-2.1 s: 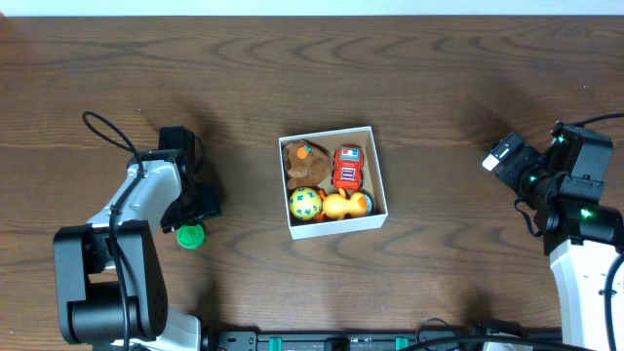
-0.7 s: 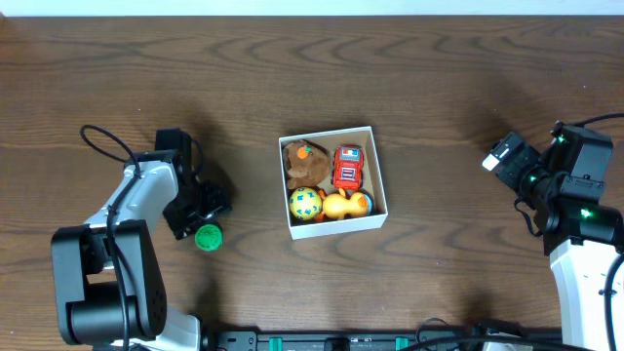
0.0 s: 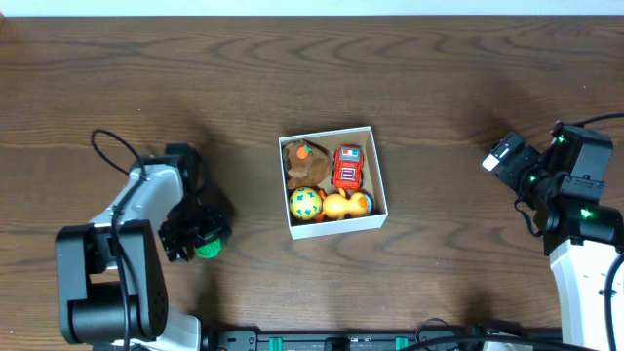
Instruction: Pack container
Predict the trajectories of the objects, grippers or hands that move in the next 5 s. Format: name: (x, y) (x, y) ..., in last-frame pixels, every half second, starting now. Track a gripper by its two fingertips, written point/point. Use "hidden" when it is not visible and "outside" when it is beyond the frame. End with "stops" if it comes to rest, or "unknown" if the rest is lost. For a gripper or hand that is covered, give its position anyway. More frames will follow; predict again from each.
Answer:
green round disc toy: (208, 245) (215, 242) (220, 240) hidden hidden hidden hidden (342, 209) stops
robot's left gripper: (190, 257)/(224, 244) (205, 249)/(239, 238) (209, 245)/(234, 237) (205, 243)/(228, 237) (253, 151)/(278, 155) (329, 183)/(349, 195) (324, 180)/(355, 202) (188, 139)/(244, 141) (161, 144)/(217, 138) (151, 117)/(211, 117) (141, 197)/(198, 193)

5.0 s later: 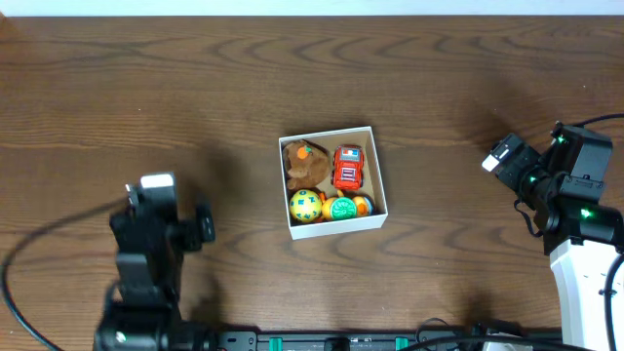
robot's left gripper: (141, 197)/(198, 193) (154, 222)/(206, 215) stops
robot's right gripper: (493, 144)/(531, 175) (493, 144)/(531, 175) (493, 144)/(531, 175) (493, 144)/(531, 175) (493, 144)/(531, 176) (496, 167)/(545, 188) (467, 208)/(518, 215) (463, 212)/(514, 218) stops

